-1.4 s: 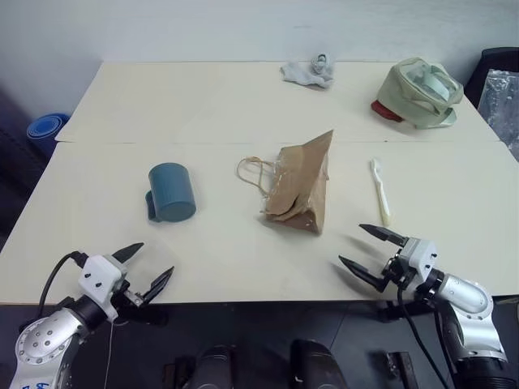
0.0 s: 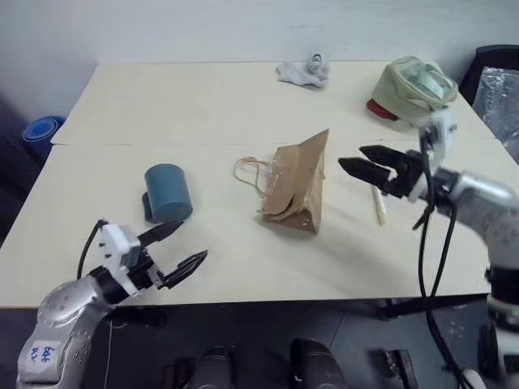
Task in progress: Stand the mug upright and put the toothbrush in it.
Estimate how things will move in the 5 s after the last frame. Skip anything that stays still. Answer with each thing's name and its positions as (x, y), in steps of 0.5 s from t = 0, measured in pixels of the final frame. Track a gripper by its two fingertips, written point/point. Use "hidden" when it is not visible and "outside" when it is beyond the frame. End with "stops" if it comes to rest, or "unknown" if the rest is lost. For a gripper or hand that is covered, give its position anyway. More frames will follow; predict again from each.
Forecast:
brown paper bag: (296, 185) (300, 190) (397, 156) (456, 190) (459, 191) (474, 197) stops
blue mug: (170, 192) (170, 192) (170, 192) (159, 195) (162, 194) (176, 190) (177, 190) (199, 184) (276, 196) (289, 211) (285, 217)
white toothbrush: (379, 192) (379, 192) (379, 192) (371, 186) (373, 188) (384, 193) stops
left gripper: (184, 220)/(208, 250) (200, 216)/(224, 245) (199, 213)/(223, 243) (195, 216)/(220, 244) (100, 231)/(129, 243) (118, 212)/(120, 216) (155, 198)/(155, 204) (182, 191)/(182, 198) (259, 177)/(260, 183) (260, 181)/(269, 200) (215, 203)/(235, 234)
right gripper: (359, 148)/(337, 160) (308, 183)/(303, 186) (414, 117)/(410, 120) (474, 169)/(472, 172) (449, 153)/(429, 184) (347, 198)/(338, 241) (341, 194)/(327, 236) (355, 191)/(336, 230) (383, 188)/(355, 225) (393, 188)/(361, 224) (428, 213)/(395, 242)

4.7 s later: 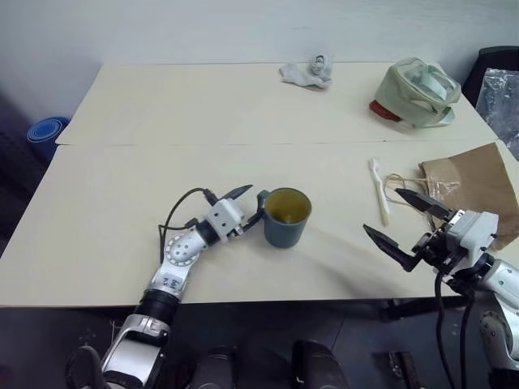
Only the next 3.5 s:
brown paper bag: (474, 197) (468, 193) (464, 190) (461, 189) (455, 188) stops
white toothbrush: (384, 193) (379, 191) (375, 190) (374, 189) (370, 187) (340, 190) (297, 195) (259, 206)
left gripper: (252, 185)/(264, 210) (199, 215)/(216, 248) (194, 232)/(209, 267) (204, 235)/(220, 271) (210, 236)/(224, 273) (210, 228)/(228, 266) (202, 219)/(221, 255) (191, 218)/(212, 253)
right gripper: (394, 189)/(362, 224) (442, 216)/(409, 242) (423, 217)/(393, 230) (390, 205)/(371, 210) (371, 187)/(365, 190) (346, 179)/(342, 188) (319, 169)/(313, 189) (315, 157)/(304, 195)

